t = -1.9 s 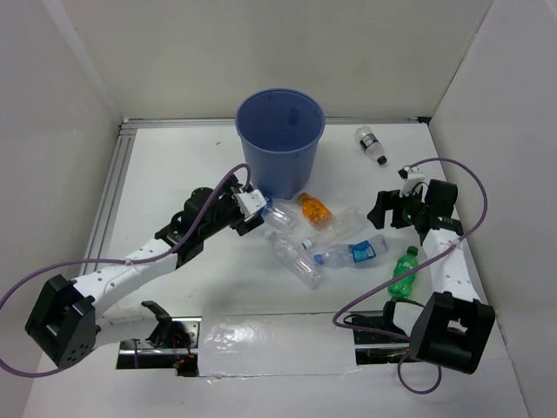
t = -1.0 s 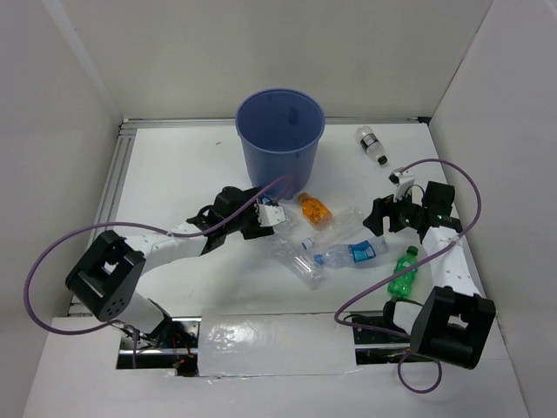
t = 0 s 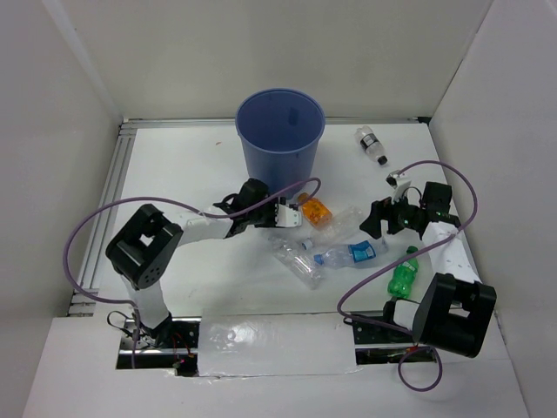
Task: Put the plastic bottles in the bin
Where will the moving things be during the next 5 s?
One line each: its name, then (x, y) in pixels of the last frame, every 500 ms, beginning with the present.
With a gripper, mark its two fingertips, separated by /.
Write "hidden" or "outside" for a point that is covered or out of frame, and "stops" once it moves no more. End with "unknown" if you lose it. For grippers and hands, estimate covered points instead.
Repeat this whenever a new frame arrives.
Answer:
small clear bottle with blue label: (276, 212) (278, 204) (288, 153) (293, 83) hidden hidden hidden hidden hidden hidden hidden
clear bottle with white-and-blue cap: (337, 228) (337, 228) (337, 228) (337, 228) (337, 228) (337, 228) (331, 197) (307, 98) (279, 133) (277, 136) hidden
large clear bottle with white cap: (294, 259) (294, 259) (294, 259) (294, 259) (294, 259) (294, 259) (294, 259) (294, 259) (293, 258) (294, 258) (299, 141)
robot's left gripper: (275, 206)/(276, 218) (268, 199)/(271, 212) (280, 138)/(288, 153) (277, 80)/(304, 96) (251, 100)/(281, 113) (232, 247)/(255, 236) (268, 255)/(290, 240) (275, 266)/(298, 251) (289, 258)/(299, 253) (292, 261)/(297, 260) (298, 155)/(303, 155)
robot's right gripper: (360, 226)/(380, 216) (364, 223)/(372, 218) (359, 218)/(377, 210) (363, 218)/(381, 204) (353, 231)/(356, 203) (343, 241)/(336, 219) (350, 220)/(347, 206) (305, 106)/(311, 89) (281, 115)/(294, 91) (359, 138)/(378, 119) (374, 202)/(388, 186)

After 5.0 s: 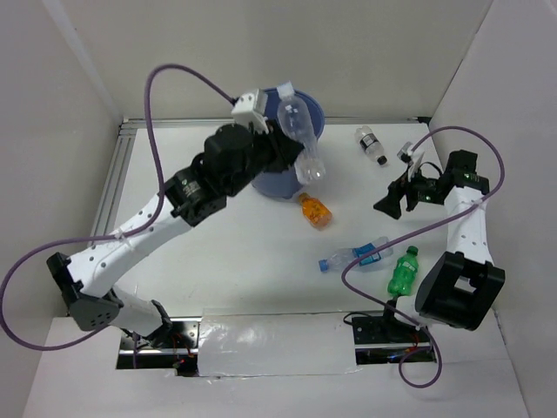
large clear bottle with white cap: (299, 132) (283, 137) hidden hidden hidden hidden hidden hidden hidden hidden hidden
bottle with blue cap and blue label: (357, 256) (357, 256) (357, 256) (346, 234) (322, 145) (285, 143) (273, 142) stops
small bottle with black label: (371, 145) (371, 145) (371, 145) (371, 145) (371, 145) (371, 145) (371, 145) (371, 145) (369, 145) (357, 128) (289, 98)
robot's left gripper: (295, 144)/(301, 144) (246, 116)/(269, 108) (251, 129)/(286, 131) (244, 237)/(270, 247) (257, 254)/(282, 262) (266, 259)/(290, 266) (269, 260)/(293, 268) (274, 260)/(298, 269) (275, 261)/(299, 270) (277, 263)/(301, 272) (279, 263)/(303, 273)
robot's right gripper: (374, 205)/(388, 188) (362, 251)/(363, 221) (359, 273)/(356, 244) (353, 245)/(353, 235) (323, 129)/(327, 116) (288, 111)/(305, 93) (357, 98)/(382, 92) (356, 129)/(380, 123) (359, 150)/(375, 145) (364, 106)/(376, 103) (276, 88)/(285, 78)

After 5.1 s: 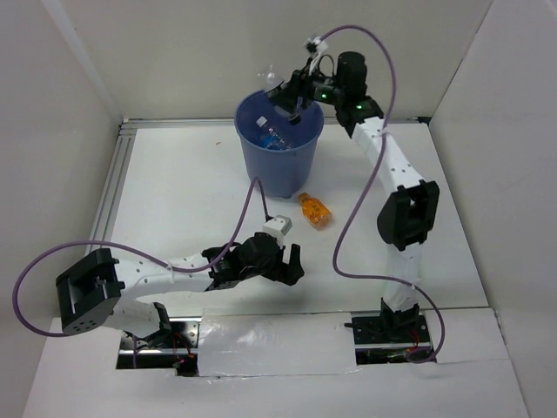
small bottle with black label: (279, 94) (291, 129) (303, 136) stops
green bottle: hidden (404, 273) (404, 273) (404, 273) (404, 273) (404, 272) (398, 233) (384, 157) (342, 119) (290, 118) (289, 116)
robot's left gripper: (279, 262)/(303, 272) (279, 261)/(303, 270) (284, 265)/(307, 276) (294, 261)/(317, 272) (292, 264)/(316, 276) (294, 264)/(317, 275) (290, 265)/(314, 277) (289, 266)/(313, 277) (285, 267)/(308, 278) (289, 261)/(313, 272) (275, 252)/(281, 254)
robot's right gripper: (269, 98)/(280, 88) (314, 84)/(315, 83) (383, 190)/(406, 194) (402, 219)/(432, 225) (395, 255)/(424, 258) (394, 266)/(422, 268) (393, 264)/(413, 266) (395, 136)/(413, 131) (319, 80)/(336, 66) (284, 94)/(305, 80) (342, 147)/(356, 137)

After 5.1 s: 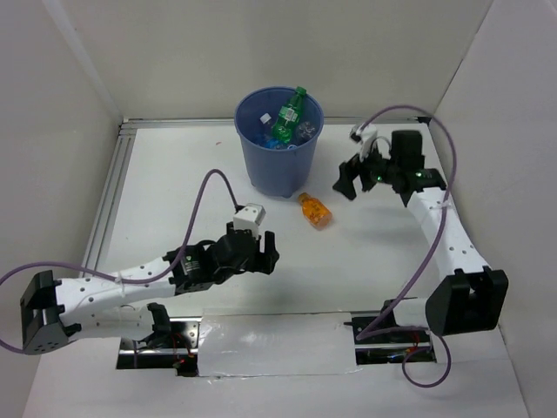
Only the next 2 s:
orange bottle: (315, 211) (314, 210) (325, 199) (315, 155) (275, 127)
robot's left gripper: (255, 247)/(278, 254) (236, 255)/(261, 258) (234, 256)/(259, 258) (242, 254)/(266, 258) (241, 250)/(265, 254)
robot's right gripper: (333, 186)/(352, 168) (315, 222)/(332, 209) (318, 218)/(330, 209) (328, 181)/(338, 159) (289, 141)/(305, 120)

